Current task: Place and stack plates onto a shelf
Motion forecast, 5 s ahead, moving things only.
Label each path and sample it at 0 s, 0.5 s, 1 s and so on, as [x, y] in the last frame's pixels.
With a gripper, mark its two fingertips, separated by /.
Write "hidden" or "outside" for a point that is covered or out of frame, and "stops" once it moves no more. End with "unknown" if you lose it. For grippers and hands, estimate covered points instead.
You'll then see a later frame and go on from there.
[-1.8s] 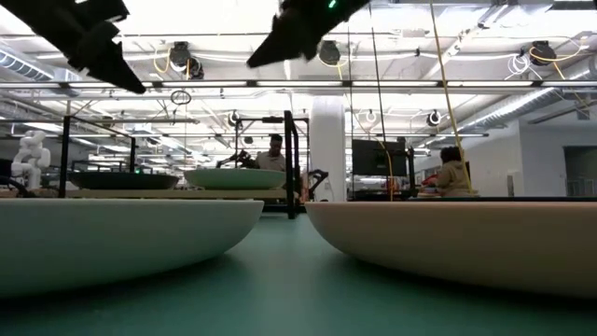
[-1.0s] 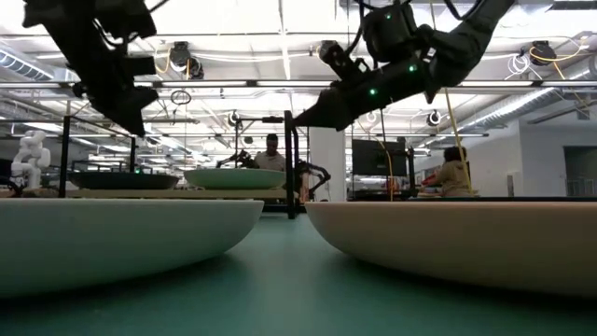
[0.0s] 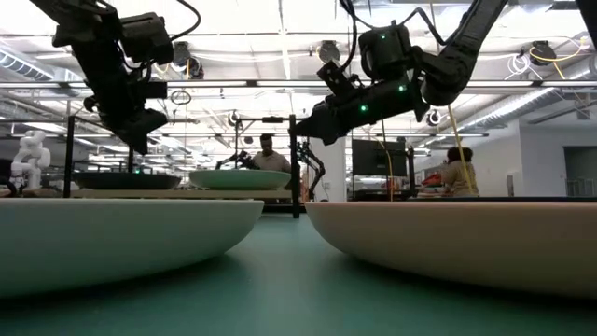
robot's left gripper: [139, 151]/[145, 155] [132, 165]/[139, 167] [147, 183]/[148, 184] [163, 187]/[164, 187] [171, 184]/[172, 184] [178, 182]/[179, 182] [183, 179]/[183, 179] [173, 156]/[174, 156] [174, 115]/[174, 115] [166, 82]/[166, 81] [95, 123]/[93, 122]
robot's right gripper: [288, 127]/[288, 127] [296, 55]/[296, 55] [309, 45]/[309, 45] [310, 51]/[310, 51] [311, 55]/[311, 55] [312, 56]/[312, 56] [312, 56]/[312, 56] [313, 61]/[313, 61] [323, 94]/[323, 94] [328, 106]/[328, 106] [329, 106]/[329, 106]

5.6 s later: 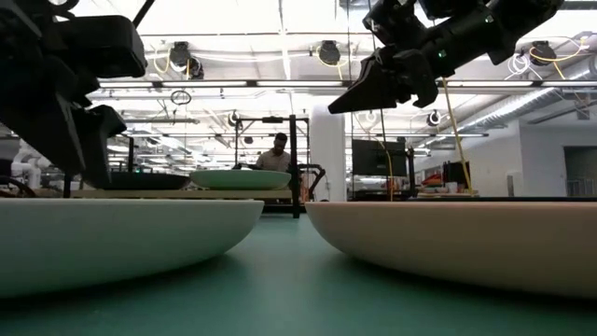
pale blue-white plate: [110, 243] [110, 243] [104, 237] [94, 225] [103, 195] [126, 136] [177, 117] [177, 121] [168, 131] [158, 138] [148, 144]
robot's left gripper: [107, 185]/[79, 172] [113, 216]/[91, 206] [108, 210]/[93, 202] [99, 216]/[98, 216] [147, 178]/[147, 178] [167, 125]/[167, 125] [174, 95]/[174, 95] [150, 111]/[150, 111] [138, 120]/[138, 120] [136, 116]/[137, 116] [122, 112]/[123, 113]
robot's right gripper: [330, 109]/[330, 109] [335, 117]/[335, 117] [360, 139]/[360, 139] [374, 81]/[374, 81] [428, 120]/[428, 120] [441, 122]/[438, 123] stops

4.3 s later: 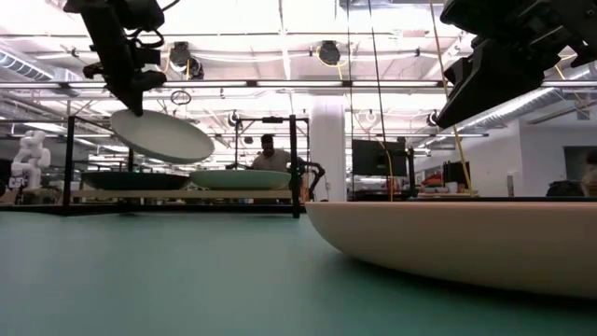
pale blue-white plate: [162, 136] [152, 142] [141, 146] [137, 150] [136, 161] [134, 175] stops
dark green plate: [511, 215] [511, 215] [511, 215] [511, 215] [511, 215] [511, 215] [511, 215] [511, 215] [511, 215] [511, 214] [499, 203]
robot's left gripper: [138, 114]/[139, 114] [126, 117]/[127, 117] [111, 117]/[111, 117] [113, 118]/[115, 119] [112, 117]/[119, 120] [140, 117]/[145, 120] [152, 134]/[157, 136] [156, 125]/[160, 128] [155, 130]/[158, 132] stops
robot's right gripper: [443, 124]/[439, 124] [443, 123]/[439, 124] [443, 124]/[439, 124] [443, 123]/[439, 124] [443, 123]/[439, 124] [439, 123]/[436, 124] [459, 125]/[455, 127] [552, 163]/[539, 167] [582, 178]/[560, 179] [582, 214]/[563, 210] [557, 211]/[557, 211]

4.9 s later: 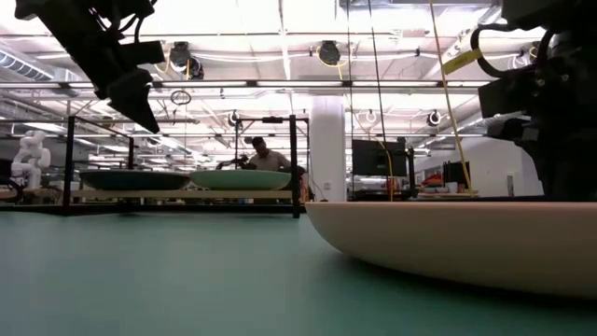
dark green plate: [511, 214] [448, 162] [384, 111] [314, 57] [271, 22] [241, 23] [233, 58] [230, 99] [236, 121] [238, 130] [238, 134]
robot's left gripper: [155, 131]/[158, 132] [154, 132]/[156, 133] [147, 132]/[149, 133] [143, 106]/[145, 104] [145, 101]/[146, 99] [150, 96]/[151, 94] stops
robot's right gripper: [559, 215]/[557, 215] [513, 165]/[513, 165] [412, 106]/[412, 106] [335, 66]/[335, 66] [281, 28]/[281, 28] [241, 24]/[241, 24] [230, 70]/[230, 70] [231, 106]/[231, 106] [239, 137]/[239, 137] [246, 147]/[246, 147] [248, 151]/[248, 150]

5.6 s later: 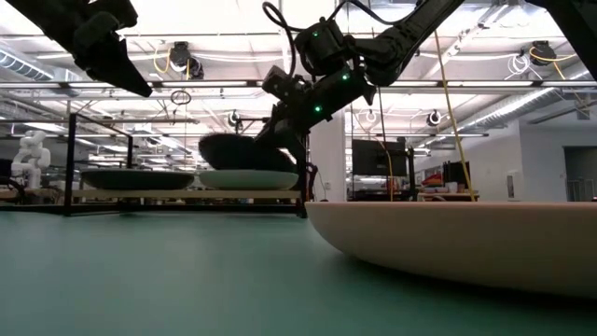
dark green plate: [247, 156] [250, 175] stops
robot's left gripper: [150, 96]/[151, 94] [150, 96]/[151, 94] [152, 99]/[153, 98] [172, 118]/[173, 118] [236, 131]/[240, 133] [248, 157]/[248, 157] [246, 178]/[246, 178] [243, 181]/[243, 181] [246, 178]/[246, 178] [195, 148]/[195, 148] [165, 174]/[165, 174]
robot's right gripper: [256, 155]/[256, 152] [248, 141]/[250, 136] [262, 103]/[263, 101] [351, 109]/[349, 110] [387, 95]/[384, 98] [388, 100]/[385, 102] [391, 99]/[387, 101] [391, 98]/[387, 101] [391, 99]/[387, 101] [394, 104]/[390, 106] [396, 108]/[391, 109]

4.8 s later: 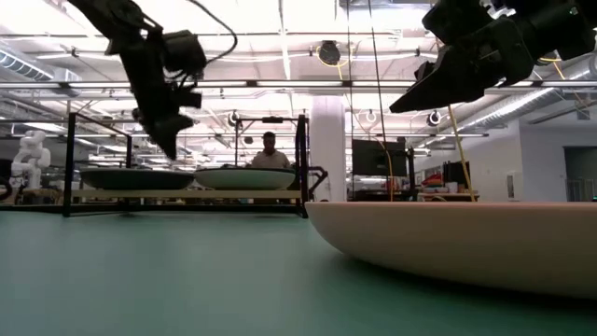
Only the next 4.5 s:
robot's left gripper: [173, 160]/[173, 160] [161, 186]/[161, 186] [165, 183]/[165, 183] [175, 147]/[175, 147] [179, 136]/[179, 136] [213, 85]/[212, 83] [250, 85]/[238, 78] [277, 111]/[246, 114] [320, 129]/[281, 158] [336, 172]/[289, 218]
robot's right gripper: [396, 108]/[391, 109] [396, 108]/[391, 109] [395, 108]/[391, 109] [393, 116]/[391, 117] [394, 110]/[392, 113] [412, 115]/[409, 119] [410, 113]/[408, 118] [407, 114]/[405, 117] stops

